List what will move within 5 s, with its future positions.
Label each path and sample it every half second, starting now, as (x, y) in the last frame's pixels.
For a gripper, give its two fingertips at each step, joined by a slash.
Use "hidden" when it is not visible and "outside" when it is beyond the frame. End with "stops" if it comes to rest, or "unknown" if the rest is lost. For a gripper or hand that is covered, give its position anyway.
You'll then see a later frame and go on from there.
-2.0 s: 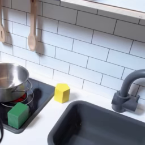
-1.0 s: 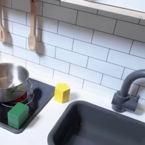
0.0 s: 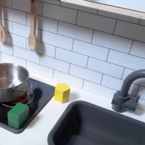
gripper: outside outside outside/(1, 104) outside/(10, 100) outside/(20, 100) (2, 98)/(25, 103) (6, 103)/(27, 107) (7, 107)/(28, 112) (8, 113)/(28, 118) (10, 117)/(28, 121) (17, 116)/(26, 119)

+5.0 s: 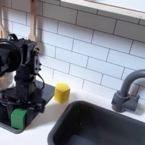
green block: (19, 117) (20, 115) (19, 103) (16, 91) (13, 78) (10, 70) (6, 76) (1, 81) (0, 83) stops
gripper: (17, 116)/(26, 119) (17, 117)/(27, 119) (19, 99)/(30, 101) (17, 75)/(28, 77) (11, 70)/(22, 71) (7, 65)/(17, 67) (2, 63)/(12, 65) outside/(13, 66) outside/(14, 69) outside/(18, 71) (2, 74)/(21, 77)

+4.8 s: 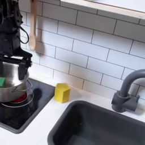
steel pot: (7, 82) (7, 82) (7, 82) (7, 82) (7, 82) (8, 83) (5, 83) (2, 84) (1, 88) (2, 94) (3, 99)
gripper: (2, 71)/(21, 75) (2, 74)/(21, 78) (6, 77)/(25, 80) (7, 78)/(25, 82) (8, 80)/(26, 83) (9, 80)/(26, 84) (15, 82)/(23, 84) (20, 84)/(20, 84) (20, 89)/(20, 89) (21, 96)/(22, 96) (25, 101)/(25, 101)

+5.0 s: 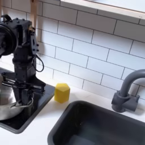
green block: hidden (0, 102) (1, 103) (2, 105) (3, 106) stops
steel pot: (3, 99) (6, 101) (7, 103) (11, 104) (13, 104) stops
gripper: (25, 101)/(25, 101) (28, 104)/(28, 104) (29, 106)/(30, 106) (27, 98)/(37, 101) (20, 91)/(40, 96) (12, 92)/(34, 94) (4, 99)/(27, 100) (6, 98)/(28, 98) (9, 94)/(30, 94) (2, 101)/(23, 102) outside/(14, 107)

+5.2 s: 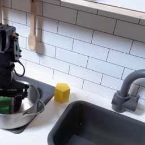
green block: (3, 106) (3, 105) (3, 104) (1, 102) (4, 101) (6, 95) (6, 81) (2, 72) hidden hidden hidden
steel pot: (13, 104) (13, 104) (13, 103) (11, 102) (13, 102) stops
gripper: outside/(14, 107) outside/(15, 106) outside/(13, 103) outside/(10, 103) outside/(12, 102) outside/(16, 94) outside/(17, 81) outside/(8, 70) outside/(3, 63) outside/(3, 67) outside/(0, 65)

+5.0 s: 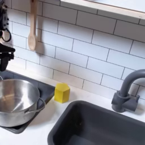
gripper: outside/(0, 65) outside outside/(0, 66) outside/(6, 65) (6, 68)/(25, 68) (15, 73)/(34, 73) (26, 76)/(45, 76) (37, 77)/(56, 78) (46, 79)/(64, 80) (52, 79)/(70, 81) (53, 80)/(70, 82)

